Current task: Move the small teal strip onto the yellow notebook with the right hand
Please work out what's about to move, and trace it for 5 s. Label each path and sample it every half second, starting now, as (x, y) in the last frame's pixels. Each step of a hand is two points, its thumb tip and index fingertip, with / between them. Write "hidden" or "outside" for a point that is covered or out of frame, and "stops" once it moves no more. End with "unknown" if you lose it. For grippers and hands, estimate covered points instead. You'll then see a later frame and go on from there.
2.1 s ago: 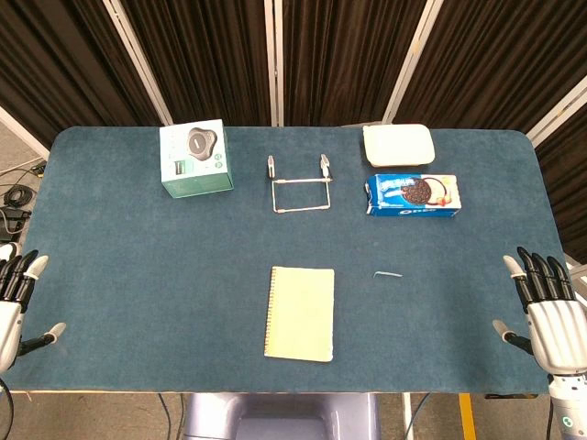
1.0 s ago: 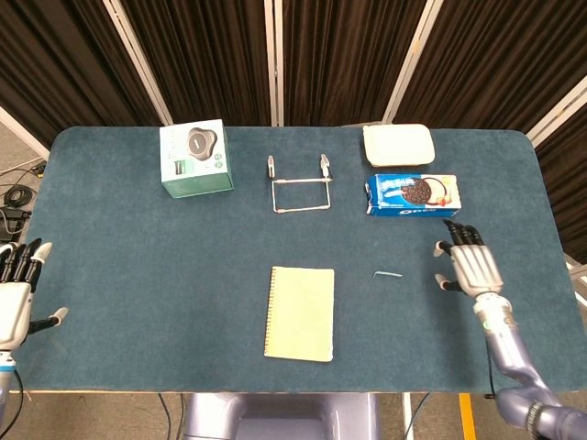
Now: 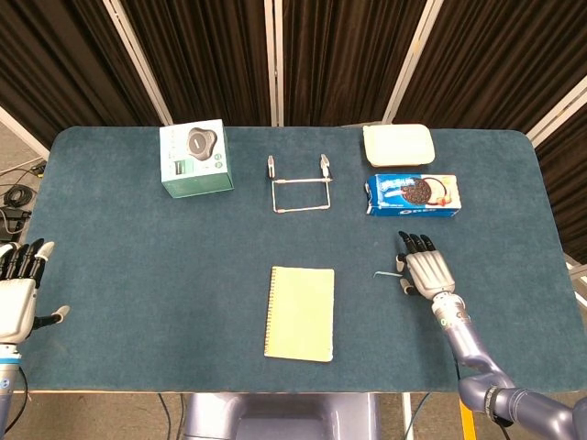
small teal strip: (388, 274) (383, 279) (344, 289) (316, 301) (308, 307) (308, 306) (308, 306) (308, 306) (308, 306) (308, 307) (307, 311)
left robot hand: (67, 309)/(52, 244) (67, 309)/(52, 244) (69, 309)/(55, 244) (67, 309)/(52, 244) (70, 309)/(56, 243) (94, 296)/(90, 239) (175, 274)/(201, 250) (255, 302)/(276, 292) (280, 320)/(301, 308) (283, 325)/(302, 315) (283, 329)/(301, 320)
right robot hand: (403, 281)/(400, 269) (394, 278)/(393, 271) (355, 284)/(351, 279) (323, 293)/(316, 287) (315, 295)/(298, 278) (350, 286)/(331, 247) (468, 291)/(465, 227) (504, 301)/(516, 233) (511, 297)/(524, 229) (513, 296)/(528, 227) (513, 295)/(529, 226)

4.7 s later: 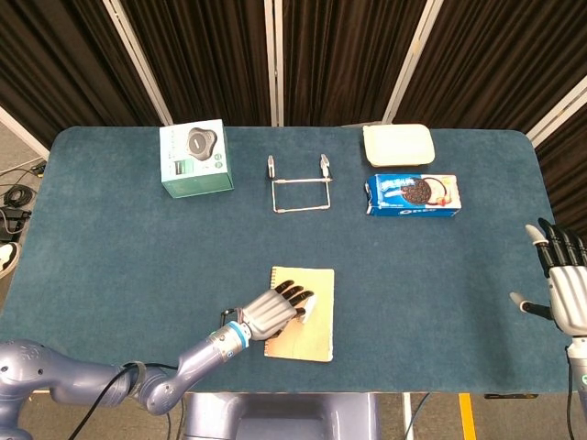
left robot hand: (283, 327)/(303, 318) (283, 330)/(300, 321) (281, 331)/(299, 321) (284, 333)/(302, 322) (284, 331)/(302, 320) (283, 330)/(301, 319) (283, 331)/(301, 320) (283, 333)/(301, 322) (283, 331)/(301, 320) (282, 330)/(299, 319) (260, 287)/(286, 264)

